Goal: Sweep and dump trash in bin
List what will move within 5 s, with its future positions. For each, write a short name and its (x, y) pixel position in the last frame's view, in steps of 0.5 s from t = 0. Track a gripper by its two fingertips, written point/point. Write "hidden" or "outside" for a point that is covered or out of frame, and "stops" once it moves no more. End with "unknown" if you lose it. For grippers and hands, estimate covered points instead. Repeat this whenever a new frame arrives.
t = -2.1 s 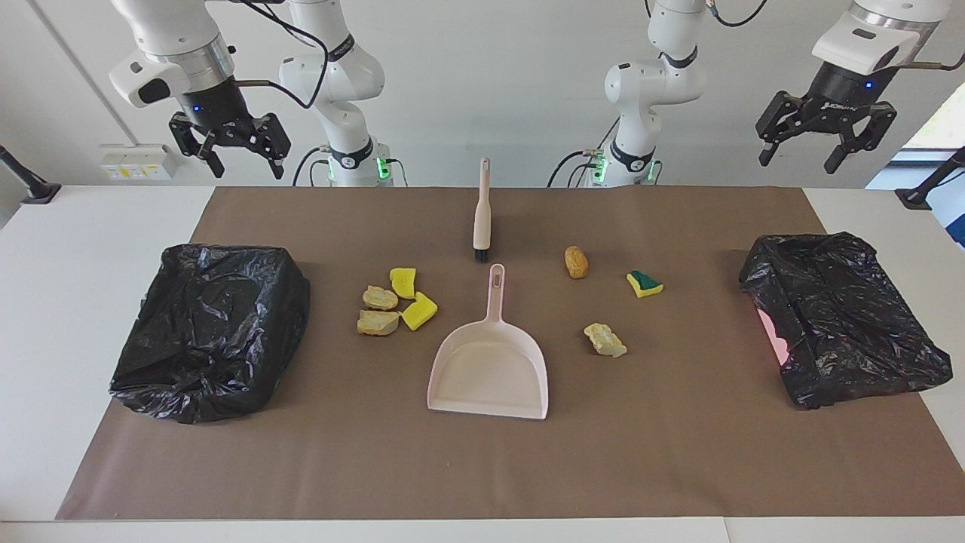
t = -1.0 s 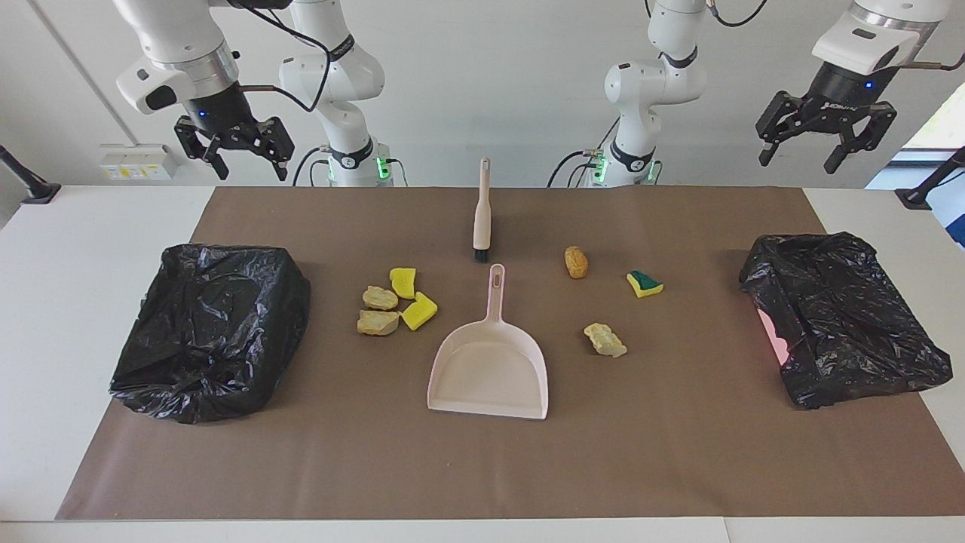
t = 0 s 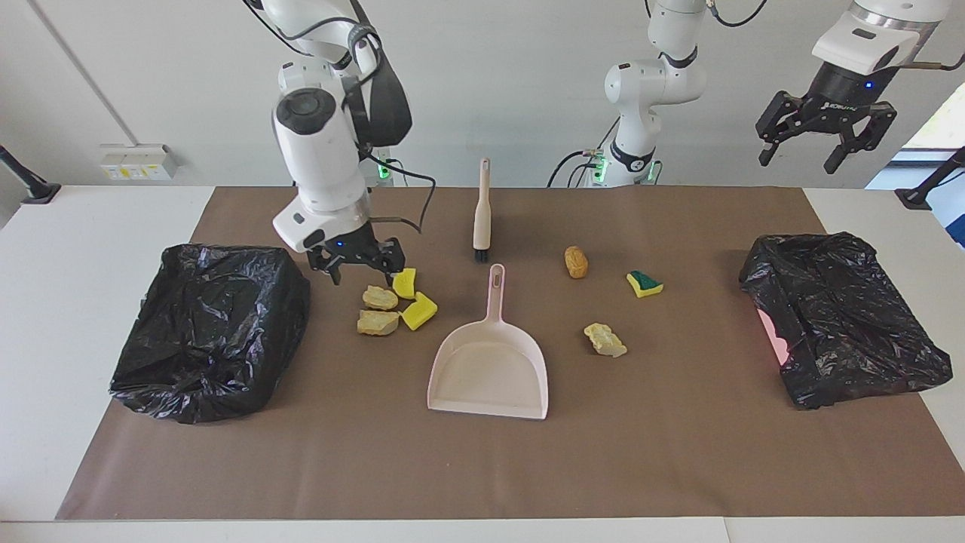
pink dustpan: (488, 359) (488, 359) (488, 359) (488, 360) (477, 357) (446, 342) (420, 329) (419, 323) (423, 318) (431, 317) (493, 306)
beige hand brush: (482, 213) hidden hidden hidden hidden (482, 213) (482, 213) (483, 213) (499, 217) (543, 224) (616, 235)
robot's left gripper: (768, 163)/(829, 169) (763, 163)/(823, 169) (715, 157)/(771, 165) (658, 164)/(707, 172) (579, 181)/(622, 188) (500, 185)/(538, 190) (470, 189)/(504, 194) (477, 190)/(496, 192) (500, 190)/(510, 190) (568, 207)/(578, 204) (598, 210)/(606, 205)
robot's right gripper: (408, 301)/(453, 305) (466, 306)/(508, 310) (472, 299)/(511, 302) (482, 301)/(496, 302) (430, 293)/(445, 288) (374, 290)/(385, 279) (353, 306)/(359, 293) (359, 310)/(363, 296) (370, 309)/(374, 295) (391, 309)/(394, 296) (443, 305)/(445, 292)

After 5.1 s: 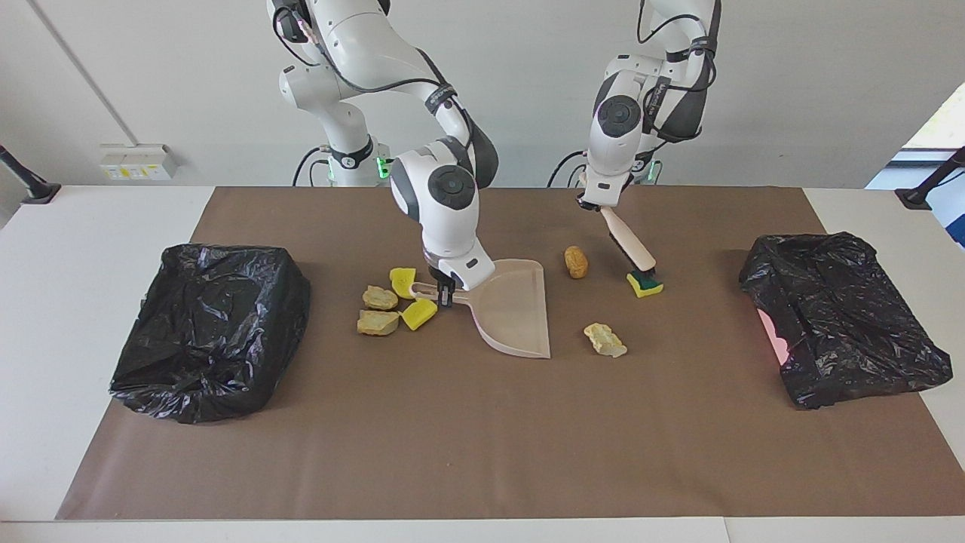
beige hand brush: (624, 237) (584, 238) (566, 259) (549, 271) (579, 248) (625, 243) (623, 250) (597, 263) (565, 264) (583, 279) (641, 324)
brown potato: (576, 262) (576, 262) (560, 279) (507, 320) (505, 323) (505, 323) (506, 321) (500, 316) (493, 309) stops
yellow-green sponge piece: (644, 284) (629, 264) (611, 280) (611, 281) (611, 281) (611, 281) (608, 284) (590, 297) (542, 292) (495, 276) (495, 276)
robot's left gripper: (596, 210)/(604, 204) (557, 219)/(564, 214) (538, 239)/(545, 235) (524, 245)/(533, 242) (580, 217)/(590, 214) (605, 215)/(614, 211) (590, 239)/(598, 236) (562, 242)/(571, 240) (525, 225)/(535, 226) (572, 248)/(583, 249) (655, 304)/(667, 305)
robot's right gripper: (447, 303)/(448, 291) (452, 300)/(453, 288) (451, 301)/(452, 288) (450, 301)/(451, 289) (450, 301)/(451, 289) (450, 300)/(452, 288) (449, 299)/(451, 287) (443, 282)/(446, 270) stops

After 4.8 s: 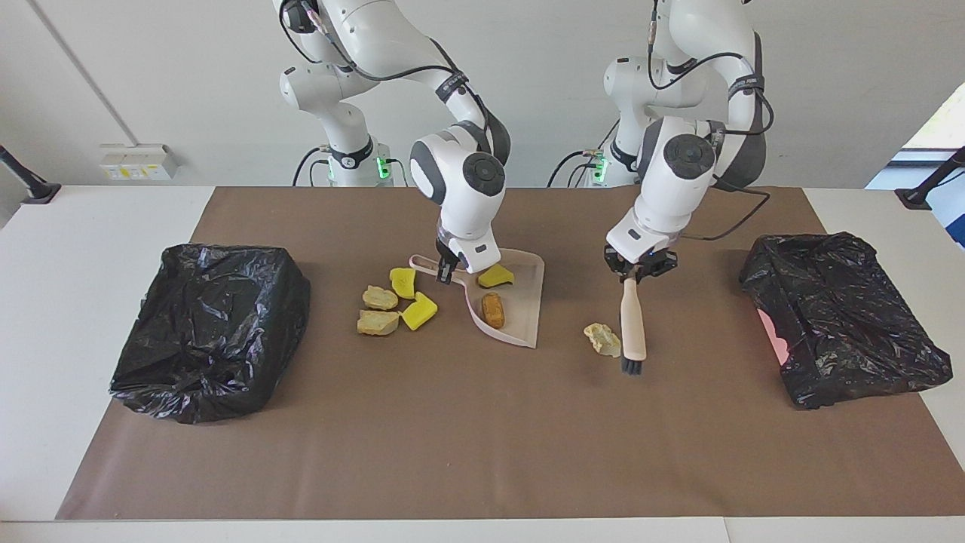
pink dustpan: (495, 294) (495, 294) (495, 294) (495, 294) (495, 294) (445, 288) (393, 282) (310, 275) (200, 287) (159, 290) (148, 291)
beige hand brush: (632, 315) (652, 334) (610, 315) (571, 293) (576, 281) (560, 256) (542, 231) (527, 213) (515, 207) stops
brown potato: (493, 309) (493, 309) (493, 309) (487, 308) (484, 308) (426, 302) (364, 296) (281, 287) (179, 300) (194, 302) (208, 299)
yellow-green sponge piece: (495, 276) (495, 276) (495, 276) (495, 276) (495, 276) (448, 269) (398, 261) (319, 251) (217, 264) (186, 270) (179, 270)
pale bread chunk: (605, 339) (605, 339) (573, 325) (532, 313) (514, 306) (461, 303) (405, 299) (323, 290) (223, 301) (226, 308) (232, 310)
robot's left gripper: (622, 280)/(634, 281) (666, 310)/(679, 313) (625, 284)/(635, 289) (561, 258)/(570, 263) (583, 247)/(594, 250) (567, 234)/(578, 234) (535, 200)/(545, 200) (512, 182)/(521, 182) (506, 183)/(520, 182) (499, 196)/(535, 199) (562, 214)/(609, 223)
robot's right gripper: (441, 280)/(445, 269) (441, 280)/(445, 269) (441, 280)/(445, 269) (441, 280)/(445, 269) (441, 280)/(445, 269) (418, 280)/(424, 268) (315, 251)/(324, 240) (172, 247)/(184, 235) (97, 266)/(107, 254) (78, 277)/(82, 262) (62, 279)/(63, 263)

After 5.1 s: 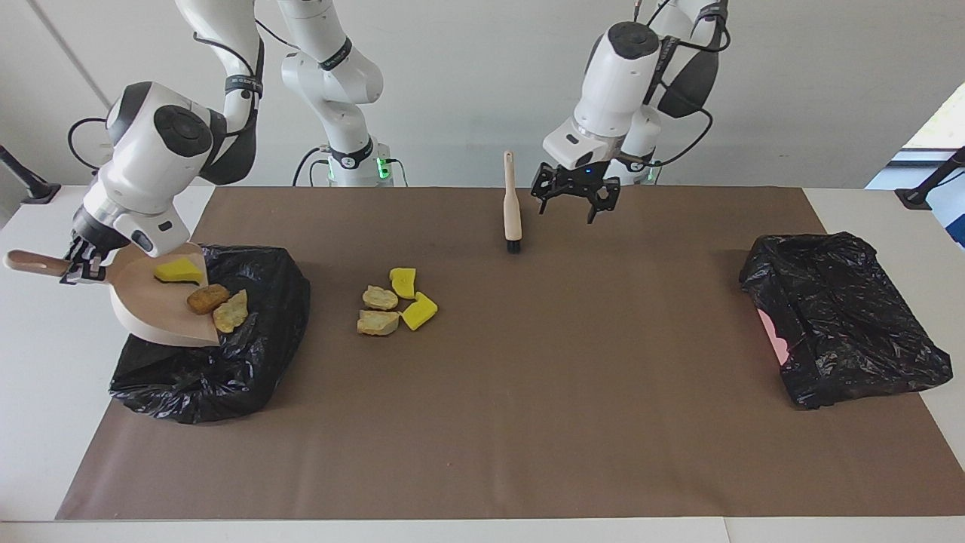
pink dustpan: (146, 291) (124, 277) (126, 272) (147, 269) (308, 277) (392, 301) (489, 324) (514, 345) (527, 361) stops
brown potato: (208, 299) (203, 284) stops
yellow-green sponge piece: (178, 270) (179, 266) (199, 270) (222, 278) stops
robot's left gripper: (589, 213)/(638, 223) (693, 195)/(751, 200) (730, 187)/(790, 192) (739, 187)/(799, 191) (751, 183)/(810, 186) (753, 181)/(812, 184) (755, 179)/(815, 182) (747, 168)/(805, 172) (747, 165)/(805, 169) (744, 167)/(802, 172) (679, 211)/(736, 218)
robot's right gripper: (54, 273)/(54, 257) (37, 250)/(37, 233) (58, 248)/(57, 232) (100, 228)/(105, 215) (238, 232)/(249, 223) (387, 246)/(401, 241) (480, 265)/(495, 264) (511, 298)/(526, 298) (517, 306)/(531, 306) (491, 267)/(529, 266) (490, 207)/(530, 205)

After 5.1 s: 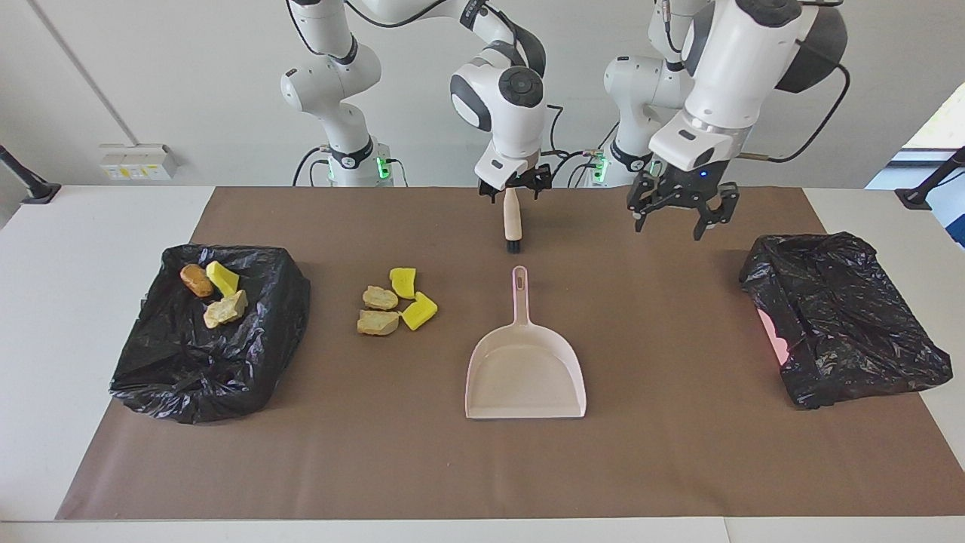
pink dustpan: (525, 360) (525, 360) (525, 360) (525, 360) (526, 361) (527, 357) (525, 334) (519, 306) (510, 290) (508, 284) (509, 280)
beige hand brush: (513, 205) (513, 205) (513, 205) (509, 207) (477, 215) (421, 233) (364, 269) (346, 302) (398, 297) (455, 285) (443, 263)
yellow-green sponge piece: (403, 282) (403, 282) (403, 282) (403, 282) (403, 282) (403, 282) (403, 282) (403, 282) (424, 267) stops
yellow sponge piece: (419, 311) (419, 311) (419, 311) (419, 311) (419, 311) (419, 311) (419, 311) (419, 311) (478, 288) (511, 278) (514, 277)
small pale bread chunk: (380, 297) (380, 297) (380, 297) (380, 297) (380, 297) (380, 297) (380, 297) (380, 297) (419, 284) (451, 271) (459, 266)
pale bread chunk: (378, 321) (378, 321) (378, 321) (378, 321) (378, 321) (378, 321) (378, 321) (378, 321) (424, 306) (483, 297) (503, 294)
robot's left gripper: (644, 229)/(698, 236) (539, 270)/(585, 275) (506, 291)/(548, 294) (504, 302)/(544, 304) (516, 308)/(530, 309) (543, 296)/(557, 299) (566, 284)/(576, 293) (568, 271)/(574, 282) (553, 262)/(557, 273) stops
robot's right gripper: (494, 201)/(533, 197) (490, 182)/(524, 177) (490, 175)/(522, 170) (501, 177)/(510, 175) (476, 182)/(486, 181) (413, 192)/(424, 192) (345, 230)/(357, 230) (331, 259)/(342, 258) (383, 257)/(394, 255) (445, 247)/(455, 244) (436, 228)/(447, 225)

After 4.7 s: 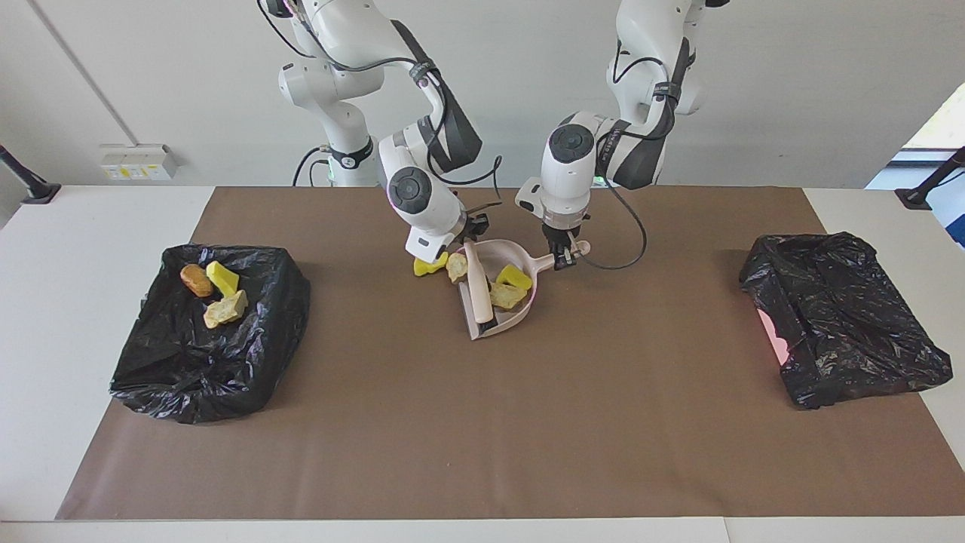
pink dustpan: (508, 284) (510, 278) (513, 275) (516, 273) (519, 271) (525, 273) (553, 274) (633, 262) (749, 251) (846, 262) (902, 276)
beige hand brush: (477, 281) (421, 252) (416, 241) (452, 243) (474, 242) (470, 234) (473, 215) (485, 207) stops
yellow-green sponge piece: (430, 264) (430, 263) (446, 258) (476, 251) (496, 245) (506, 243) (531, 241) (604, 227) (708, 215) (792, 228) (841, 246)
yellow sponge piece: (514, 279) (514, 276) (517, 273) (521, 271) (524, 272) (529, 275) (554, 275) (635, 262) (753, 246) (847, 253) (896, 265)
small pale bread chunk: (458, 267) (459, 265) (472, 263) (494, 260) (504, 261) (503, 261) (523, 259) (598, 246) (708, 235) (795, 249) (840, 267)
pale bread chunk: (507, 296) (501, 292) (500, 289) (503, 286) (506, 287) (512, 290) (537, 291) (617, 281) (744, 269) (843, 278) (887, 293)
robot's left gripper: (554, 259)/(558, 270) (557, 259)/(561, 270) (565, 256)/(568, 267) (566, 255)/(569, 265) (567, 255)/(570, 266) (578, 259)/(581, 270) (595, 263)/(598, 274) (685, 247)/(688, 259) (804, 220)/(815, 232) (912, 212)/(929, 222) outside
robot's right gripper: (463, 241)/(473, 238) (402, 209)/(413, 208) (388, 194)/(398, 194) (428, 213)/(438, 212) (479, 207)/(488, 205) (454, 195)/(465, 194) (467, 176)/(478, 177) (486, 176)/(496, 177) (483, 180)/(492, 180) (472, 189)/(500, 190) (427, 233)/(468, 235)

